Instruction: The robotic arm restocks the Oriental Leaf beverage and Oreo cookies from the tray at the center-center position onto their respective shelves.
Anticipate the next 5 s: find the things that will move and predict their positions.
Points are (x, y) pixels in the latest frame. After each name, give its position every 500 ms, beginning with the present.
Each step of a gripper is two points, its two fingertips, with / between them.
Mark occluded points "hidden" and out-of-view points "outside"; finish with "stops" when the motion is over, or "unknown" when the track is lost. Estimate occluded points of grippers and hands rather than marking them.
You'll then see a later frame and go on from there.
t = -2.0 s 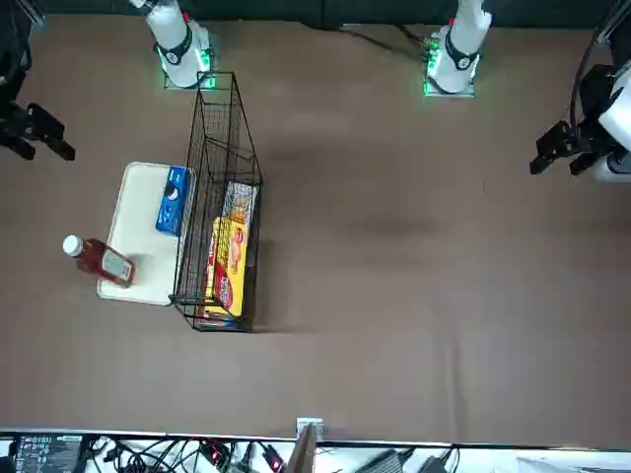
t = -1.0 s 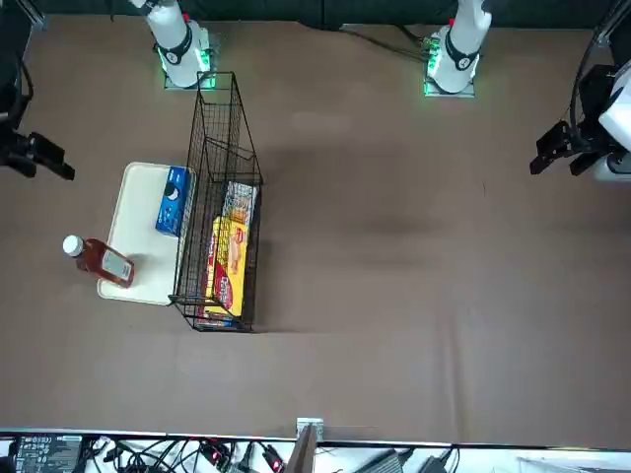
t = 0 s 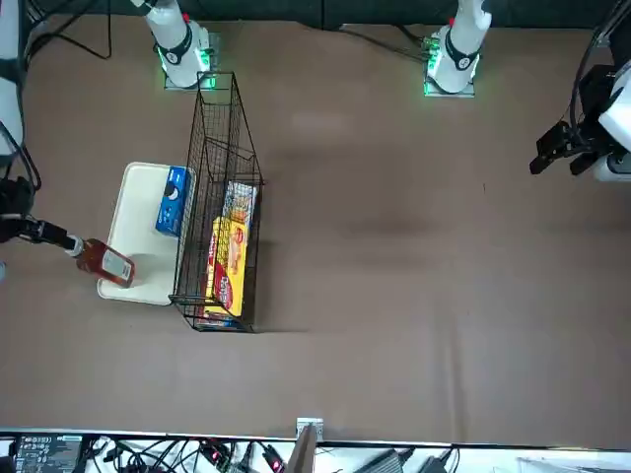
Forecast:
red tea bottle with white cap: (102, 261) (102, 261) (102, 261) (102, 261) (102, 261) (102, 255) (97, 241) (100, 218) (124, 192) (153, 178) (171, 176)
left gripper: (72, 245)/(37, 240) (88, 252)/(58, 248) (93, 254)/(65, 251) (93, 254)/(73, 253) (88, 251)/(75, 253) (90, 246)/(77, 248) (82, 227)/(66, 228) (78, 195)/(61, 196) (96, 166)/(77, 169) (121, 155)/(103, 161) (138, 154)/(122, 163)

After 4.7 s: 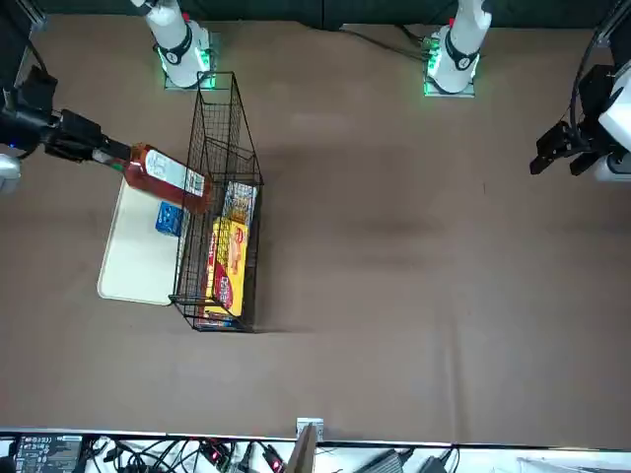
red tea bottle with white cap: (163, 176) (175, 176) (186, 176) (198, 176) (205, 180) (213, 184) (216, 186) stops
left gripper: (129, 154)/(111, 162) (143, 155)/(127, 163) (157, 156)/(142, 164) (171, 157)/(157, 166) (180, 162)/(167, 171) (187, 164)/(175, 172) (191, 165)/(178, 173) (193, 165)/(181, 174) (188, 169)/(174, 178) (176, 174)/(158, 182) (158, 180)/(137, 186)

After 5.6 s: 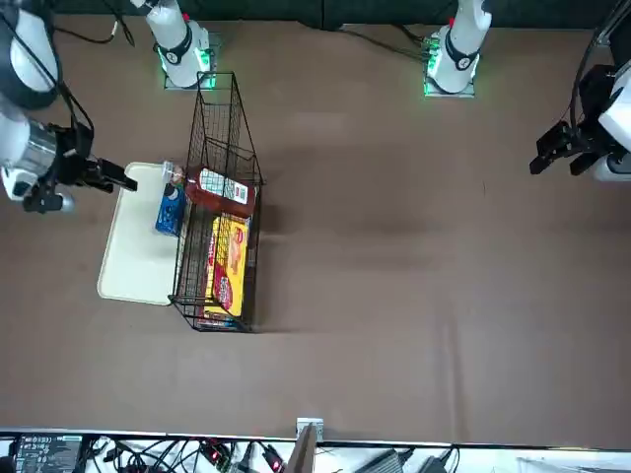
left gripper: (136, 187)/(111, 190) (152, 199)/(128, 200) (169, 208)/(147, 206) (184, 204)/(162, 201) (185, 201)/(163, 199) (186, 198)/(165, 196) (186, 198)/(166, 196) (185, 197)/(166, 195) (182, 198)/(163, 196) (179, 199)/(159, 196) (175, 200)/(155, 197)

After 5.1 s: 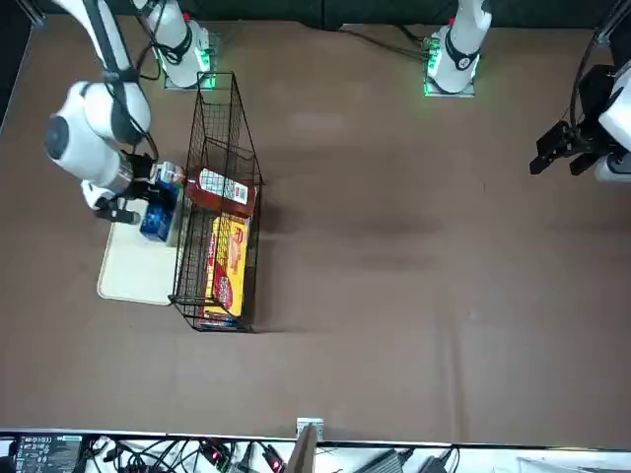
blue Oreo cookie box: (162, 204) (108, 181) (78, 162) (95, 151) (117, 142) (158, 139) (181, 148) (193, 158) (204, 167) (214, 177) (216, 178)
left gripper: (175, 200)/(155, 197) (125, 179)/(99, 172) (99, 161)/(66, 152) (116, 149)/(82, 139) (140, 140)/(103, 129) (178, 138)/(145, 127) (200, 146)/(168, 136) (201, 154)/(168, 145) (198, 162)/(164, 154) (196, 170)/(160, 163) (167, 174)/(131, 169)

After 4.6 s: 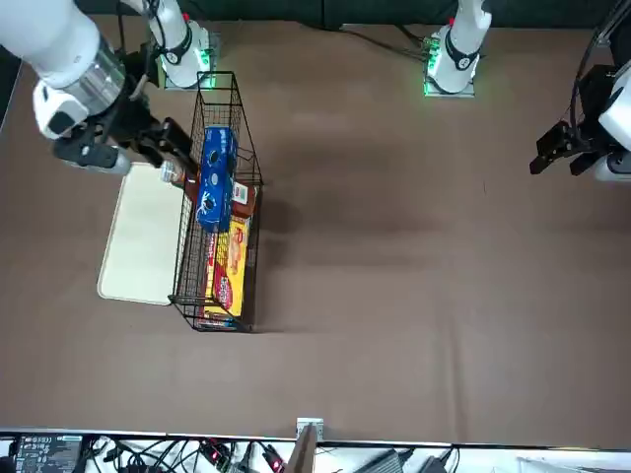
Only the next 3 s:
left gripper: (195, 171)/(160, 165) (162, 174)/(125, 170) (128, 177)/(90, 175) (95, 180)/(55, 180) (93, 171)/(53, 171) (91, 162)/(51, 161) (90, 156)/(49, 155)

